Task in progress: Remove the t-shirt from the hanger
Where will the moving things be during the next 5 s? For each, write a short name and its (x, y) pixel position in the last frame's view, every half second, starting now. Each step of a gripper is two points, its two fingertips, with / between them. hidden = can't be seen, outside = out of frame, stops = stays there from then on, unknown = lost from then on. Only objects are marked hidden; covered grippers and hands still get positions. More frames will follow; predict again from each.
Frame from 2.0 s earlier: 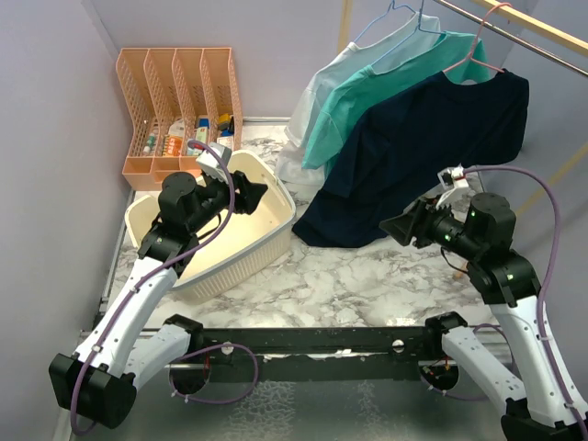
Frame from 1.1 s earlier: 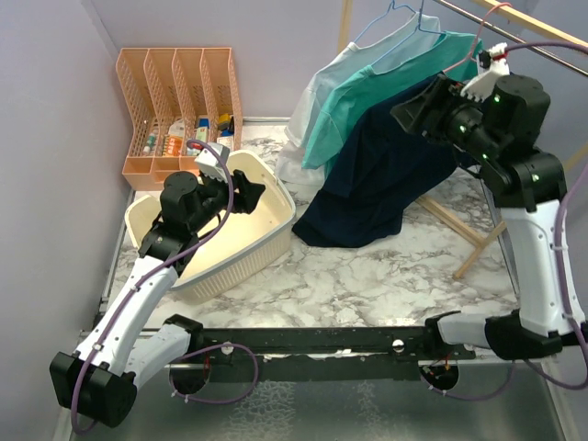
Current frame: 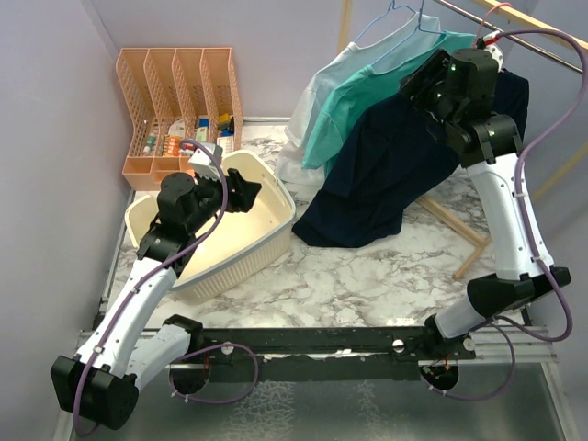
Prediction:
navy t-shirt: (415, 154) (415, 164) (417, 176) (420, 178) (422, 182) (422, 192) (422, 190) (432, 189) (445, 174) (422, 194) (374, 208)
pink wire hanger: (461, 75) (473, 77) (482, 80) (486, 77) (475, 87) (456, 104) (456, 105) (477, 97) (497, 78) (441, 111) (357, 152)
teal t-shirt: (388, 112) (388, 112) (388, 116) (390, 116) (377, 128) (360, 145) (360, 154) (385, 143) (390, 133) (381, 130) (359, 129)
blue wire hanger: (412, 53) (412, 53) (412, 53) (414, 53) (402, 59) (385, 69) (390, 70) (415, 59) (418, 57) (415, 56) (405, 52)
white t-shirt: (349, 101) (349, 101) (349, 101) (349, 101) (343, 104) (334, 110) (335, 112) (356, 112) stops
robot's left gripper: (241, 179)/(260, 183) (245, 181)/(263, 185) (247, 183)/(265, 186) (249, 183)/(263, 186) (248, 183)/(264, 187) (264, 166)/(281, 180) (269, 162)/(284, 179) (268, 171)/(283, 187) (269, 173)/(284, 187) (273, 165)/(288, 181) (287, 130)/(293, 161)
robot's right gripper: (404, 80)/(423, 97) (428, 112)/(450, 126) (462, 140)/(469, 144) (471, 127)/(471, 127) (466, 122)/(466, 122) (451, 174)/(451, 174) (461, 158)/(462, 158) (473, 150)/(473, 150) (498, 123)/(499, 123) (452, 173)/(452, 173) (395, 213)/(395, 213)

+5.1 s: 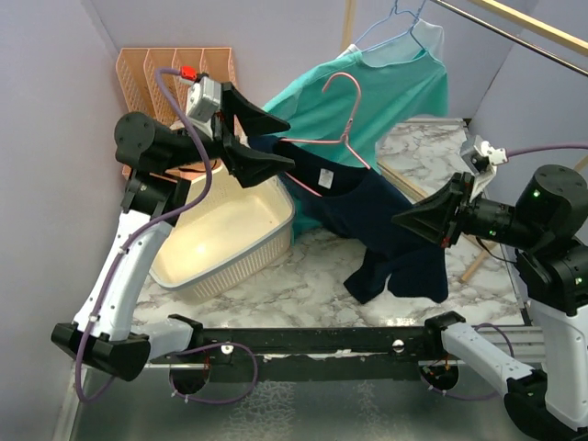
navy t-shirt: (364, 211) (346, 221) (331, 219) (333, 219) (325, 220) (331, 219) (349, 219) (354, 217) (342, 213) (348, 221) (344, 226)
pink wire hanger: (338, 162) (334, 158) (321, 154) (322, 153) (318, 160) (319, 153) (327, 152) (331, 147) (342, 138) (382, 161) (402, 187)
teal t-shirt: (354, 129) (366, 125) (377, 121) stops
robot's left gripper: (290, 124)/(295, 158) (301, 126)/(297, 162) (327, 121)/(322, 143) (340, 134)/(340, 134) (337, 140)/(337, 140) (336, 131)/(336, 131) (339, 123)/(339, 123) (337, 119)/(337, 119) (346, 109)/(346, 109) (406, 132)/(406, 132) (415, 162)/(415, 162)
robot's right gripper: (394, 214)/(394, 214) (393, 211)/(393, 211) (380, 202)/(380, 202) (378, 197)/(379, 196) (388, 216)/(398, 204) (394, 230)/(395, 228) (450, 210)/(450, 210) (484, 224)/(484, 224) (451, 222)/(451, 222) (478, 215)/(498, 218) (421, 216)/(439, 209)

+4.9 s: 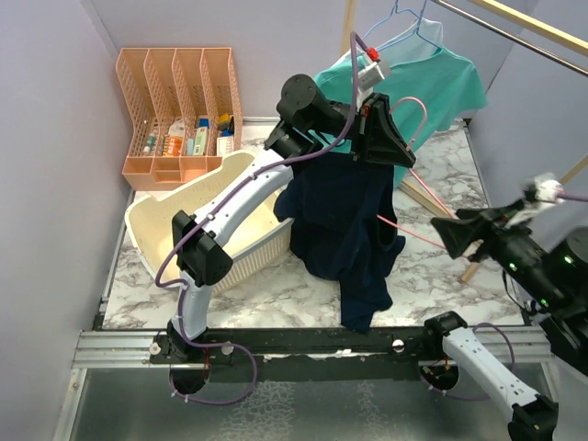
navy t-shirt: (344, 225) (344, 228) (347, 237) (347, 246) stops
pink wire hanger: (401, 186) (409, 195) (441, 193) (453, 177) (506, 116) (507, 99) (501, 94) (499, 94) (497, 94) (496, 92) (492, 93)
robot's left gripper: (414, 157)/(414, 158) (417, 160)/(411, 172) (357, 129)/(374, 150) (310, 155)/(334, 180) (287, 170)/(312, 197) (285, 172)/(310, 198) (284, 173)/(310, 199) (283, 174)/(308, 200) (255, 194)/(284, 214) (238, 196)/(270, 212) (219, 197)/(253, 209)
robot's right gripper: (435, 214)/(455, 207) (427, 219)/(427, 219) (442, 224)/(442, 224) (463, 208)/(463, 208) (502, 153)/(502, 153) (495, 133)/(495, 133) (482, 131)/(482, 131) (449, 146)/(493, 154) (383, 228)/(389, 225) (353, 248)/(375, 244) (338, 251)/(366, 248)

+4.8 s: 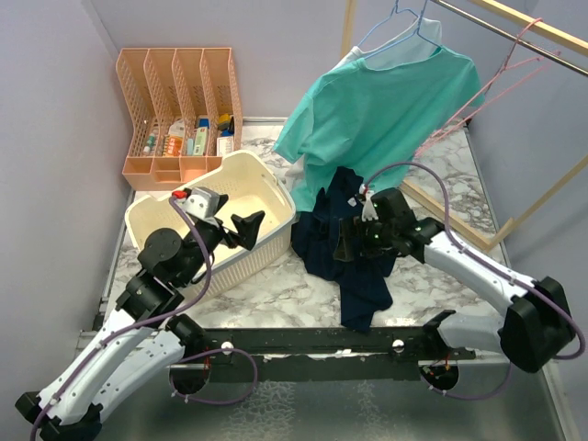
navy t-shirt: (347, 246) (347, 246) (331, 231) (278, 157) (241, 181) (233, 212) stops
teal t-shirt: (373, 121) (373, 121) (373, 121) (373, 123) (372, 123) (369, 123) (369, 125) (368, 126) (367, 127) (369, 127) (396, 133)
blue wire hanger: (411, 51) (411, 51) (411, 51) (411, 51) (411, 51) (411, 51) (411, 51) (411, 51) (411, 51) (413, 51) (426, 53)
robot's left gripper: (230, 196)/(263, 210) (194, 200)/(230, 207) (182, 204)/(218, 206) (170, 207)/(206, 207) (166, 209)/(202, 207) (166, 209)/(202, 207) (167, 209)/(203, 207) (169, 209)/(204, 207) (171, 208)/(207, 206) stops
robot's right gripper: (337, 253)/(363, 249) (336, 251)/(363, 248) (334, 229)/(335, 229) (278, 135)/(280, 134) (228, 164)/(229, 163) (224, 208)/(242, 194) (247, 140)/(273, 129) (312, 57)/(338, 61) (356, 38)/(374, 45) (356, 62)/(371, 68) (388, 83)/(404, 89)

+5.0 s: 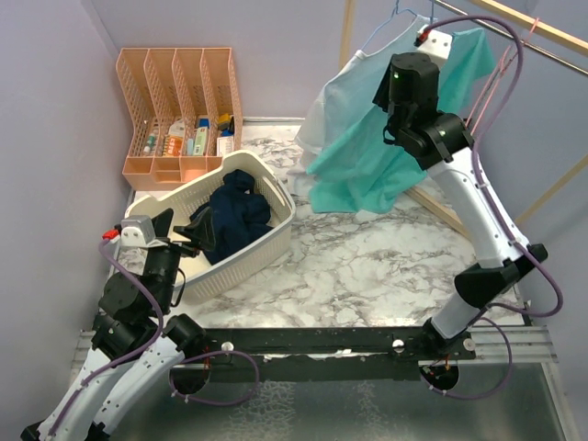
teal t-shirt: (397, 133) (389, 139) (391, 136) (397, 137) (401, 144) (392, 198) (383, 234) (379, 250) (372, 244) (369, 244) (362, 241)
blue wire hanger: (426, 53) (423, 55) (428, 56) (442, 60) (438, 74) (397, 131) (375, 185) (354, 206) (347, 202) (349, 205) (346, 200)
robot's left gripper: (174, 207)/(209, 206) (175, 206)/(210, 206) (175, 206)/(209, 206) (185, 204)/(220, 205) (200, 200)/(233, 207) (247, 180)/(276, 202) (311, 155)/(320, 184) (348, 164)/(337, 198) (364, 187)/(357, 203) (371, 198)/(370, 199) (369, 181)/(369, 182)
robot's right gripper: (389, 84)/(405, 89) (386, 80)/(419, 90) (402, 100)/(402, 100) (433, 86)/(433, 87) (443, 98)/(443, 98) (412, 161)/(412, 161) (408, 235)/(408, 235) (394, 247)/(394, 247) (387, 240)/(387, 240) (387, 251)/(392, 243) (404, 263)/(414, 251)

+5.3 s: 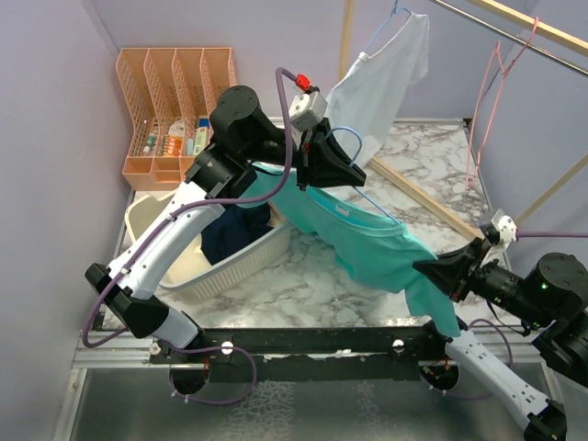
teal t-shirt: (356, 237) (354, 230) (354, 226) (359, 229) (351, 231) (323, 240) (306, 248) (310, 250) (318, 250) (328, 249) (335, 237)
blue wire hanger: (342, 194) (339, 188) (335, 182) (330, 183) (329, 181) (336, 190) (342, 202) (357, 209) (391, 217) (411, 216) (436, 202)
robot's left gripper: (365, 176)/(365, 177) (361, 173)/(361, 173) (352, 161)/(352, 162) (341, 161)/(341, 161) (329, 156)/(329, 156) (355, 167)/(355, 167) (359, 184)/(359, 184) (363, 188)/(363, 189) (364, 174)/(362, 197) (333, 166)/(344, 188) (323, 180)/(336, 199)
robot's right gripper: (416, 257)/(416, 257) (429, 245)/(432, 244) (430, 250)/(430, 250) (485, 246)/(485, 246) (481, 245)/(481, 245) (444, 240)/(460, 237) (416, 226)/(428, 214) (395, 228)/(395, 228) (428, 237)/(428, 237) (437, 236)/(437, 236) (464, 230)/(464, 230)

